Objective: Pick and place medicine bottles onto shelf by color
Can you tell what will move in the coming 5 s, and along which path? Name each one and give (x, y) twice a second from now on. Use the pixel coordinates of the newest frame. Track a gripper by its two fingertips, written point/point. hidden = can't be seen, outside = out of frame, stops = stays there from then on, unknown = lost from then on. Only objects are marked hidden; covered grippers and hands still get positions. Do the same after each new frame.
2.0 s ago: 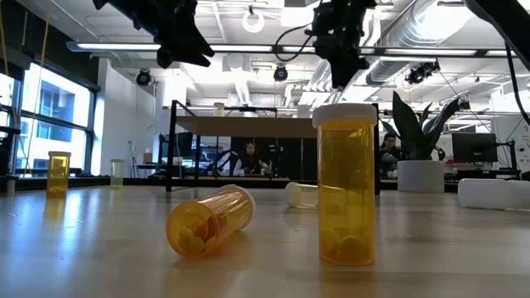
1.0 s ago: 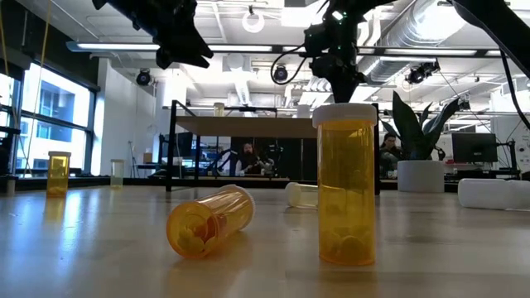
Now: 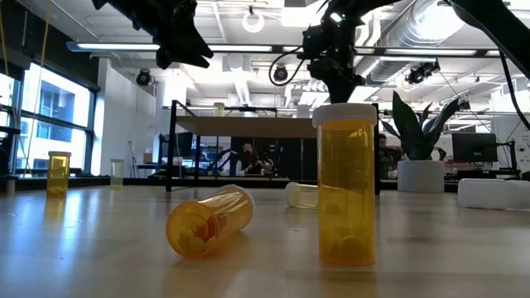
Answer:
robot's right gripper: (335, 109)/(340, 111) (334, 109)/(340, 111) (335, 110)/(340, 111) (331, 109)/(336, 111) (323, 104)/(329, 106) (301, 85)/(307, 87) (308, 105)/(314, 106) (310, 107)/(316, 108) (311, 109)/(317, 110) (306, 107)/(311, 108) (304, 103)/(310, 104)

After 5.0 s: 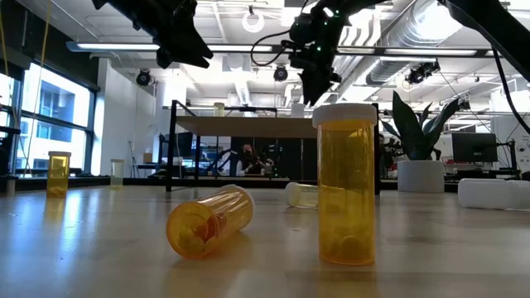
robot's left gripper: (208, 66)/(212, 58) (179, 60)/(181, 52) (129, 68)/(131, 59) (78, 84)/(79, 73) (61, 107)/(70, 97) (62, 117)/(80, 111) (59, 129)/(70, 126) (65, 135)/(74, 133) (55, 150)/(63, 152) (55, 159)/(63, 161) (54, 161)/(61, 163)
robot's right gripper: (304, 103)/(310, 104) (296, 70)/(300, 74) (288, 55)/(293, 62) (278, 43)/(284, 52) (273, 32)/(279, 43) (273, 32)/(278, 42) (274, 32)/(279, 42) stops

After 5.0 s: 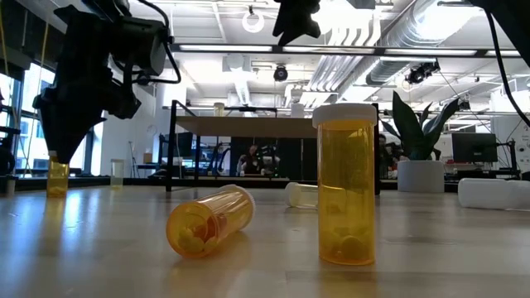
amber pill bottle with white cap: (58, 175) (57, 174) (90, 134) (126, 96) (164, 59) (187, 36) (209, 54) (230, 78) (227, 86) (223, 82) (243, 57)
robot's left gripper: (54, 161)/(61, 163) (54, 161)/(57, 162) (83, 132)/(84, 128) (147, 71)/(147, 64) (183, 41)/(187, 36) (181, 34)/(186, 31) (204, 52)/(209, 48) (225, 74)/(230, 70) (220, 80)/(225, 76) (219, 74)/(222, 70) (230, 55)/(231, 50)
robot's right gripper: (275, 36)/(280, 45) (275, 36)/(280, 45) (278, 37)/(283, 46) (280, 43)/(286, 50) (289, 56)/(295, 62) (301, 67)/(307, 71) (304, 70)/(311, 73) (304, 70)/(310, 73) (303, 69)/(309, 73) (294, 52)/(296, 60) (290, 28)/(288, 36)

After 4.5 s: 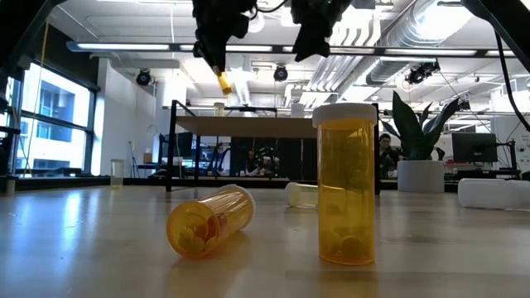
amber pill bottle with white cap: (223, 82) (243, 57) (263, 32) (275, 17) (282, 8) (283, 7) (282, 7) (277, 5) hidden hidden hidden
robot's left gripper: (219, 74)/(222, 70) (230, 55)/(231, 50) (256, 25)/(257, 21) (269, 14)/(270, 11) (277, 6)/(278, 3) (278, 5)/(279, 2) (276, 6)/(279, 1) outside outside outside outside
robot's right gripper: (294, 52)/(296, 60) (290, 28)/(288, 36) (287, 4)/(284, 14) (286, 8)/(282, 15) (288, 14)/(285, 21) (288, 17)/(287, 20) (286, 16)/(285, 19) (277, 12)/(278, 16) outside outside/(231, 1) (210, 3)/(213, 9)

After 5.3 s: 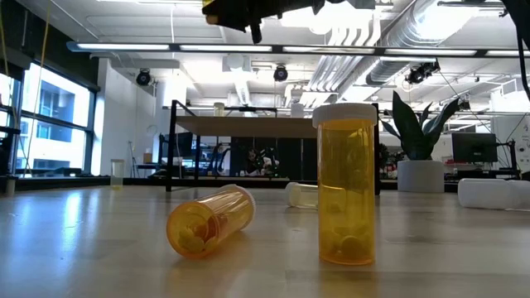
amber pill bottle with white cap: (210, 10) (210, 17) (210, 20) (210, 24) (210, 28) (215, 37) (228, 56) (238, 79) (246, 97) (251, 91) (250, 98)
robot's left gripper: outside (211, 11)/outside (210, 25)/(209, 11) (211, 22)/(210, 14) (211, 22)/(210, 15) (209, 33)/(209, 29) (226, 48)/(228, 45) (239, 84)/(242, 81) (244, 89)/(247, 87) (249, 86)/(252, 83) (250, 102)/(254, 100)
robot's right gripper: (204, 11)/(207, 17) (205, 20)/(208, 26) (205, 22)/(208, 28) (206, 24)/(209, 30) (206, 24)/(210, 32) (232, 35)/(238, 45) (272, 35)/(279, 42) (285, 53)/(292, 58) stops

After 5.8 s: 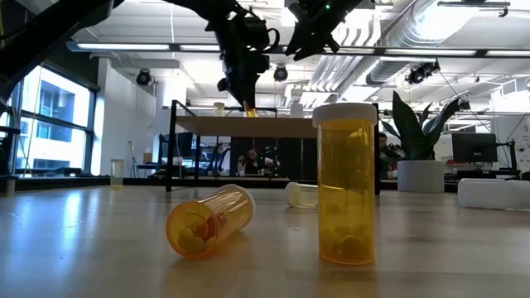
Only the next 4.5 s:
robot's left gripper: (248, 110)/(252, 108) (249, 113)/(252, 112) (250, 114)/(255, 112) (254, 113)/(258, 111) (258, 104)/(263, 102) (243, 74)/(248, 70) (234, 75)/(237, 71) (232, 86)/(235, 82) (241, 101)/(242, 100) (243, 99)/(246, 99)

